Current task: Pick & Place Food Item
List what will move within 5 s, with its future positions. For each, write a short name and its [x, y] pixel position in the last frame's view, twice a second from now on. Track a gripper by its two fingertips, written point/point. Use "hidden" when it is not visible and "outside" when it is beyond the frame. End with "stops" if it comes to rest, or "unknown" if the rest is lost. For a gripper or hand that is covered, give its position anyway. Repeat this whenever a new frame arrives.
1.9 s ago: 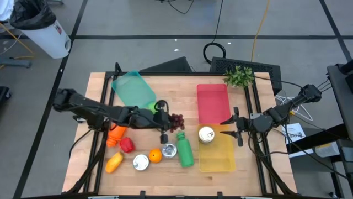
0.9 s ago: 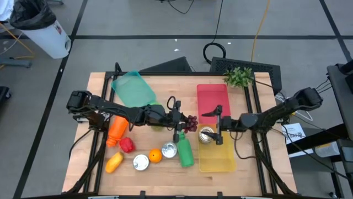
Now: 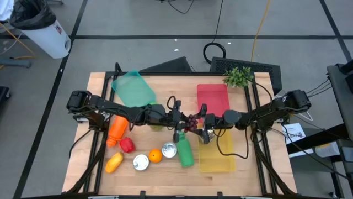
purple grape bunch: [191, 123] [192, 122] [193, 121] [202, 108] [211, 98] [213, 100] stops
robot's left gripper: [196, 122]/[196, 124] [196, 117]/[197, 123] [187, 110]/[188, 124] [185, 114]/[186, 127] [185, 114]/[186, 127] [185, 114]/[186, 127] [180, 117]/[181, 129] [159, 120]/[165, 128] [151, 118]/[160, 123] [153, 120]/[162, 123] [160, 120]/[168, 124]
robot's right gripper: [186, 129]/[186, 118] [186, 125]/[186, 122] [190, 124]/[190, 122] [204, 106]/[205, 104] [213, 100]/[214, 99] [211, 102]/[215, 97] [210, 114]/[211, 104] [211, 119]/[210, 110] stops

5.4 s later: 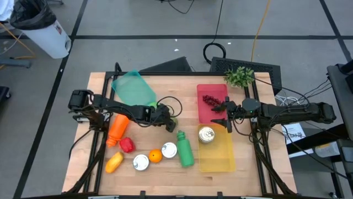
green pear: [172, 122] [171, 122] [171, 118] [182, 119] [192, 129] [194, 134] [194, 134] [194, 134] [193, 136] [194, 136] [196, 130]
robot's left gripper: [163, 119]/[171, 124] [164, 117]/[169, 123] [164, 116]/[169, 120] [176, 114]/[178, 121] [190, 126]/[189, 134] [190, 130]/[189, 138] [190, 130]/[189, 138] [190, 130]/[189, 138] [190, 130]/[189, 138] [190, 129]/[189, 138] [190, 125]/[190, 136]
robot's right gripper: [211, 120]/[210, 110] [211, 120]/[210, 110] [211, 120]/[210, 110] [211, 120]/[210, 110] [207, 119]/[207, 110] [205, 128]/[202, 119] [205, 131]/[201, 122] [204, 129]/[202, 124] [203, 127]/[203, 125] [204, 129]/[204, 129] [207, 122]/[207, 122]

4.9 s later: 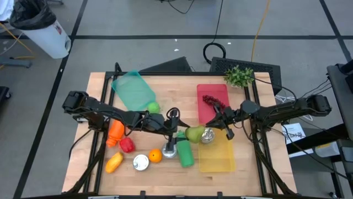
green pear: [195, 134] [199, 118] [207, 106] [215, 94] [220, 92] [219, 93] stops
robot's left gripper: [190, 127]/[189, 138] [190, 117]/[191, 128] [189, 116]/[191, 128] [189, 115]/[191, 126] [188, 115]/[190, 126] [188, 115]/[190, 126] [188, 115]/[190, 127] [188, 116]/[190, 127] [180, 108]/[184, 118] [156, 103]/[162, 111] [152, 104]/[159, 112]
robot's right gripper: [206, 125]/[205, 125] [210, 115]/[210, 115] [213, 105]/[213, 105] [219, 92]/[219, 92] [223, 89]/[223, 89] [221, 92]/[221, 92] [222, 91]/[222, 91] [222, 89]/[223, 88] [217, 89]/[221, 85] [215, 97]/[218, 90] [214, 99]/[217, 93]

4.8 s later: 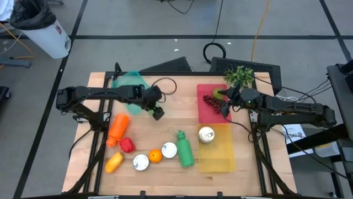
green apple: [153, 108] [152, 108] [150, 112] [148, 116] [147, 119] [149, 120] [150, 121] [153, 121] [156, 122] hidden [165, 109]
robot's left gripper: [155, 105]/[162, 113] [153, 101]/[158, 111] [152, 106]/[156, 116] [150, 110]/[153, 120] [158, 106]/[161, 117] [139, 113]/[142, 124] [146, 118]/[155, 125] [144, 119]/[155, 125] [149, 119]/[159, 126] [151, 114]/[157, 121] [160, 105]/[159, 113]

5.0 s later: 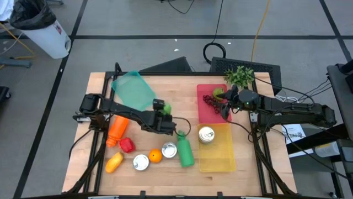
green apple: [165, 109] [175, 110] [185, 111] [188, 112] [188, 113] [190, 113] [199, 102] [206, 92] stops
robot's left gripper: [160, 105]/[159, 113] [182, 104]/[179, 109] [185, 106]/[181, 111] [186, 107]/[182, 111] [186, 107]/[182, 112] [186, 107]/[184, 115] [186, 108]/[187, 117] [191, 112]/[192, 124] [193, 109]/[194, 121] [190, 108]/[191, 120] [190, 108]/[191, 120]
robot's right gripper: [212, 102]/[215, 96] [201, 113]/[201, 106] [194, 114]/[194, 107] [187, 113]/[188, 108] [187, 112]/[187, 111] [191, 109]/[191, 109] [200, 100]/[200, 100] [206, 89]/[206, 89] [203, 89]/[203, 89] stops

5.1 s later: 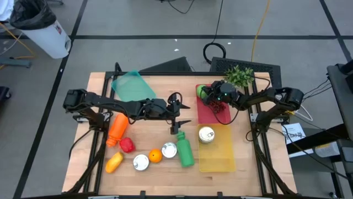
robot's left gripper: [190, 108]/[191, 120] [190, 108]/[191, 120] [181, 106]/[182, 118] [159, 106]/[161, 118] [155, 111]/[155, 122] [163, 128]/[164, 138] [156, 147]/[159, 159] [156, 149]/[159, 160] [151, 146]/[154, 157] [150, 147]/[152, 155] [152, 142]/[153, 148]
robot's right gripper: [201, 88]/[202, 87] [200, 88]/[203, 85] [206, 93]/[209, 88] [224, 120]/[222, 115] [226, 128]/[224, 123] stops

